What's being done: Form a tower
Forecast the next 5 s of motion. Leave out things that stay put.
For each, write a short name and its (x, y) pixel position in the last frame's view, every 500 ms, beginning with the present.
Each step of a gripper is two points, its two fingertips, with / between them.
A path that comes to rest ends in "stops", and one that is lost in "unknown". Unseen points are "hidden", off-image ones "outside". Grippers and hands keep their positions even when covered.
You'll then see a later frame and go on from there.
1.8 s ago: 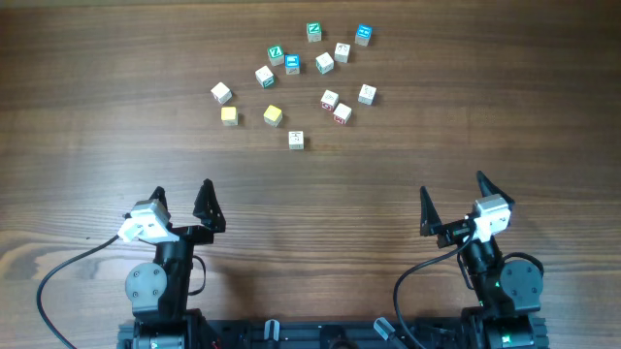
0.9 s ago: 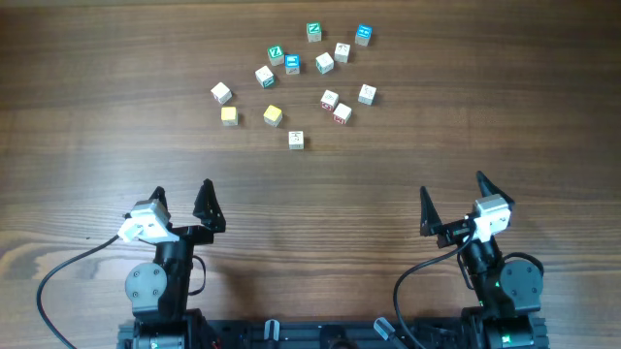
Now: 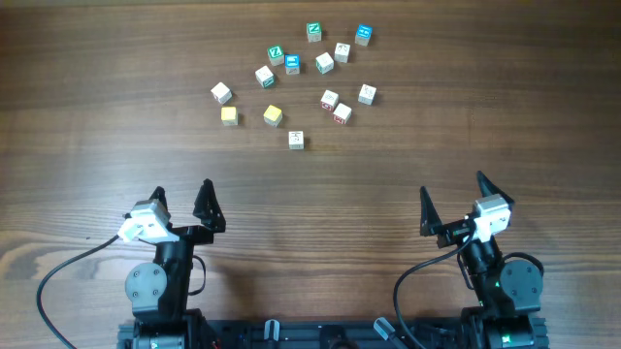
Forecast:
robot's left gripper: (162, 188)/(206, 181) (162, 188)/(206, 181) (162, 188)/(206, 181) (162, 188)/(206, 181) (162, 188)/(206, 181) (159, 185)/(204, 178) (103, 164)/(165, 156) (106, 37)/(165, 15) (154, 5)/(161, 2) (182, 17)/(182, 16) (258, 97)/(262, 96)

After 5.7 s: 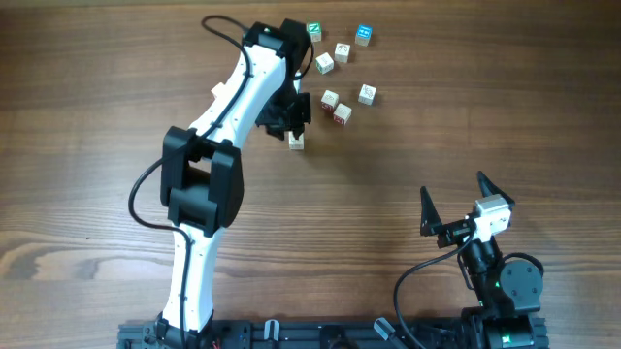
white letter block: (296, 141) (296, 141) (296, 141) (296, 141) (296, 141) (295, 141) (294, 141) (294, 144) (297, 153) (301, 162) (306, 171)
robot's left gripper: (286, 138)/(298, 137) (279, 137)/(305, 135) (270, 147)/(309, 142) (269, 151)/(311, 146) (270, 151)/(306, 147) (274, 149)/(305, 146) (287, 138)/(303, 138) (291, 138)/(299, 138) (283, 134)/(296, 133) (300, 170)/(313, 170) (299, 169)/(313, 168)

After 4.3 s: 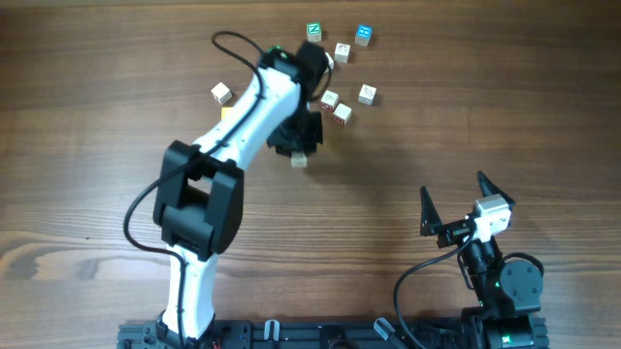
white letter block: (299, 158) (304, 167) (305, 171) (304, 171) (303, 171) (302, 170) (301, 169) stops
robot's left gripper: (292, 153)/(305, 152) (300, 166)/(314, 165) (298, 169)/(314, 168) (298, 167)/(310, 166) (294, 166)/(314, 167) (297, 166)/(309, 167) (296, 165)/(308, 166) (293, 162)/(306, 162) (289, 161)/(306, 161) (287, 166)/(320, 165) (294, 166)/(317, 166)

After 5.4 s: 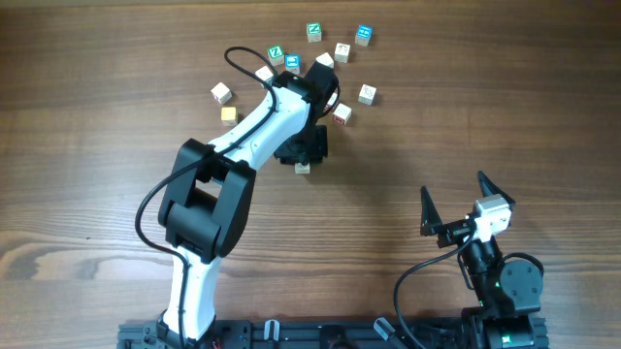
yellow-topped letter block: hidden hidden hidden hidden (273, 116) (273, 116) hidden hidden hidden hidden (265, 167)
robot's left gripper: (295, 162)/(310, 162) (295, 162)/(310, 161) (293, 162)/(312, 161) (280, 154)/(323, 153) (255, 89)/(282, 88) (259, 113)/(288, 115) (266, 109)/(289, 111) (270, 113)/(285, 114) (271, 117)/(283, 118) (256, 147)/(271, 145) (254, 158)/(274, 155)

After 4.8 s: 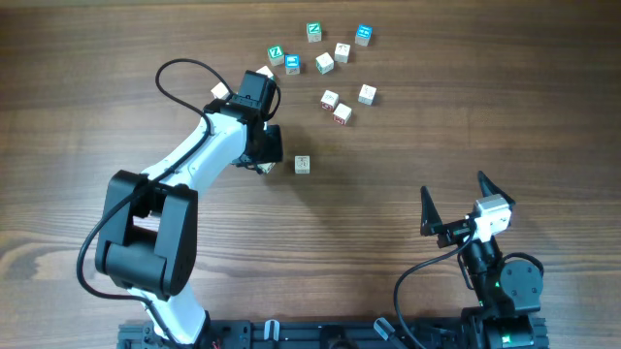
robot's left gripper: (254, 156)/(275, 154) (249, 166)/(273, 163) (249, 173)/(269, 170) (245, 170)/(273, 173) (252, 171)/(271, 172) (254, 169)/(271, 171) (254, 160)/(268, 161) (287, 141)/(300, 141) (297, 156)/(309, 155) stops

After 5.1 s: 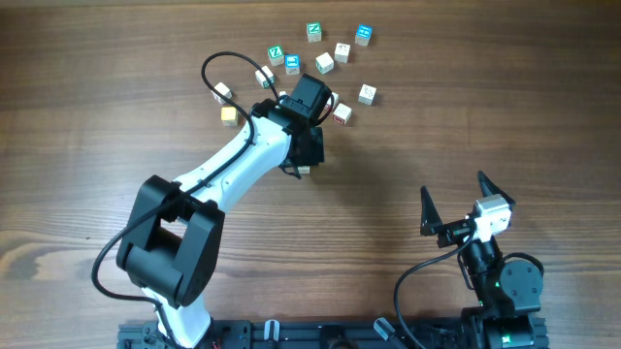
robot's left gripper: (295, 156)/(308, 155) (295, 156)/(308, 155) (290, 158)/(311, 156) (291, 163)/(319, 162) (290, 168)/(313, 167) (295, 165)/(310, 165) (288, 165)/(316, 165) (266, 116)/(308, 110) (202, 77)/(245, 57) (180, 92)/(219, 70) (188, 110)/(224, 90)

